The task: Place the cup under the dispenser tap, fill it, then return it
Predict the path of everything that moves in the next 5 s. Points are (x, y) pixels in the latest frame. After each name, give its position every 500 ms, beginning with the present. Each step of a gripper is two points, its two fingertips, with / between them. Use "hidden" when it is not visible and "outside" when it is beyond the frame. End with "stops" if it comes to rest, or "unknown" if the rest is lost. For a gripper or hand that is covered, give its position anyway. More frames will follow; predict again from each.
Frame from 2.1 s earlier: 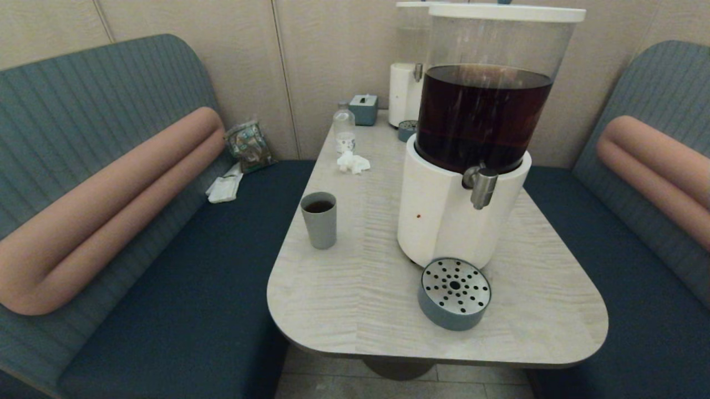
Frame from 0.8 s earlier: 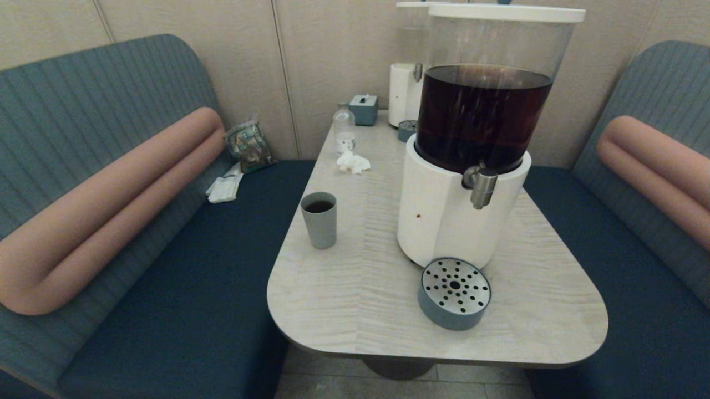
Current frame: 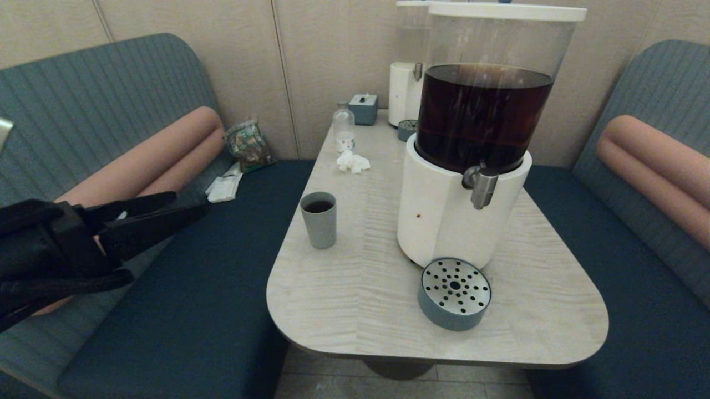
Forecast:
left gripper: (176, 195)/(211, 207) (230, 165)/(224, 206) (237, 211)/(265, 227) (265, 216)/(292, 245) (272, 217)/(297, 245) (278, 214)/(304, 242) (283, 210)/(309, 237) (288, 208)/(313, 235) (293, 205)/(317, 231) (301, 204)/(324, 229) (310, 203)/(333, 229)

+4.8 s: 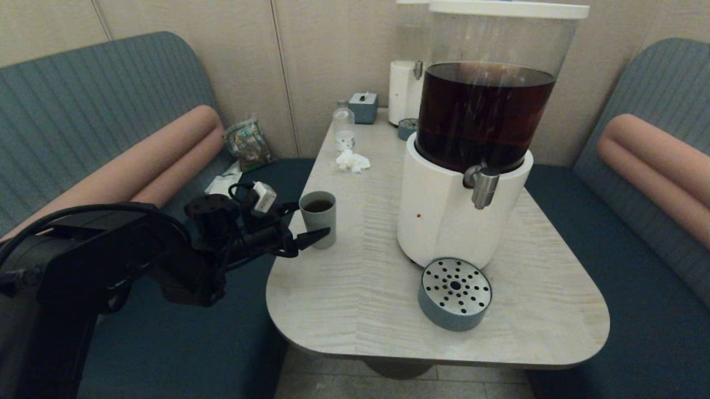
grey cup: (319, 219) (319, 219) (318, 217) (318, 216) (316, 216) (309, 213) (304, 216) (350, 221) (393, 227) (427, 246) (442, 254)
left gripper: (308, 204)/(331, 229) (314, 202)/(337, 227) (314, 201)/(338, 221) (318, 203)/(339, 219) (318, 203)/(339, 218) (313, 201)/(333, 216) (310, 204)/(332, 220) (358, 211)/(381, 230) (400, 217)/(423, 235) (434, 235)/(455, 255) (449, 244)/(470, 264)

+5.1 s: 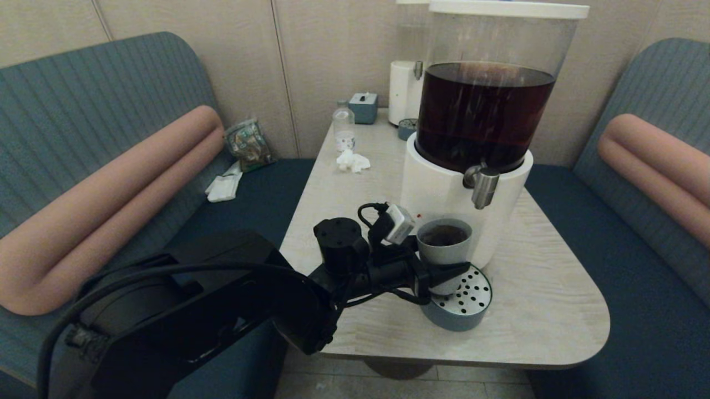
grey cup: (444, 255) (448, 257) (452, 258) (455, 261) (458, 262) stops
left gripper: (450, 245)/(472, 265) (455, 246)/(476, 267) (459, 248)/(480, 268) (461, 248)/(483, 270) (455, 240)/(485, 274) (449, 240)/(484, 282) (444, 248)/(479, 293) (438, 257)/(474, 304) (417, 266)/(456, 321) (265, 225)/(312, 270) (67, 165)/(124, 193)

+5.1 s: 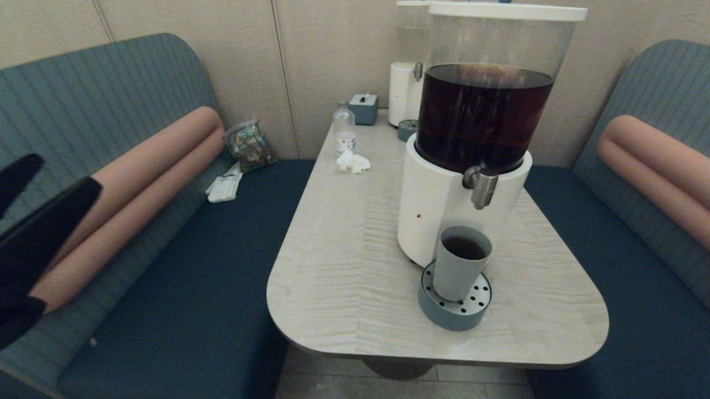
right gripper: outside outside outside outside outside outside outside (592, 122)/(592, 127) (538, 161)/(538, 165) (517, 173)/(517, 178) (498, 174)/(498, 179)

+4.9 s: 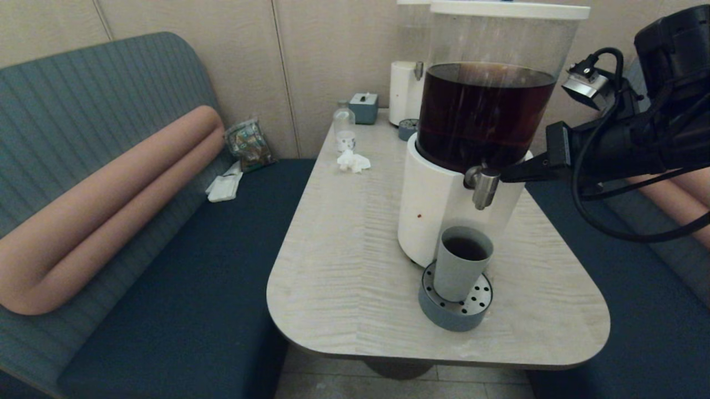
right gripper: (500, 175)/(500, 180) (485, 170)/(485, 174) (477, 170)/(477, 174) (474, 167)/(474, 172) (471, 166)/(471, 170) (468, 165)/(468, 170) (468, 165)/(468, 170) (471, 166)/(471, 170) (471, 157)/(471, 161) (494, 147)/(494, 152) (517, 141)/(517, 146)

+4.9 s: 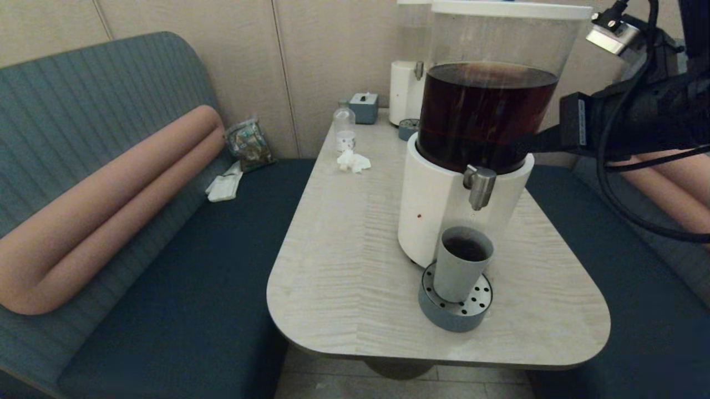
right gripper: (508, 144)/(508, 149) (543, 133)/(543, 138) (568, 116)/(568, 121) (503, 128)/(503, 133) (472, 148)/(472, 152) (463, 154)/(463, 158) (460, 156)/(460, 161) stops

